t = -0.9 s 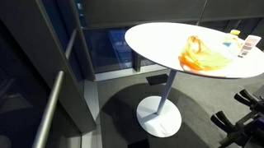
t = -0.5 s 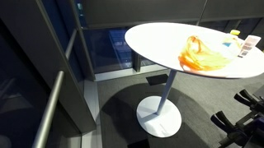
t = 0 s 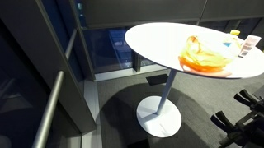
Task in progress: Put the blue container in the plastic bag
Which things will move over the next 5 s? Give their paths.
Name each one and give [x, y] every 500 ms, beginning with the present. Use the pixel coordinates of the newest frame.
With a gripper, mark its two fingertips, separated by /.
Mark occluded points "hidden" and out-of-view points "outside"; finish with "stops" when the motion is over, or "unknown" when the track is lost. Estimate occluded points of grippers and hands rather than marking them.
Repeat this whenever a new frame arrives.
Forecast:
gripper: outside outside outside [254, 6]/[242, 10] [253, 8]/[241, 12] [241, 19]/[230, 24] [236, 30]/[225, 34] [232, 36]/[221, 39] [232, 37]/[221, 40] [230, 40]/[222, 42] [229, 37]/[223, 39]

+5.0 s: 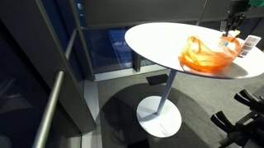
blue and white container: [226, 42] [222, 32] [218, 22] [215, 24] [212, 28] [209, 32] [202, 40] [197, 45] [193, 44] [190, 44] [189, 44]
orange plastic bag: [208, 54] [208, 54] [208, 54] [208, 54] [208, 54] [208, 54] [208, 54] [206, 53] [201, 51] [198, 50] [198, 50]
gripper: [229, 37]/[223, 39] [227, 25]/[221, 26] [221, 17]/[217, 18] [218, 18]/[216, 19] [218, 20]/[216, 20] [210, 29]/[208, 30] [205, 38]/[203, 40] [197, 42]/[195, 44] [193, 40]/[191, 42] [196, 37]/[191, 41] [208, 32]/[201, 35]

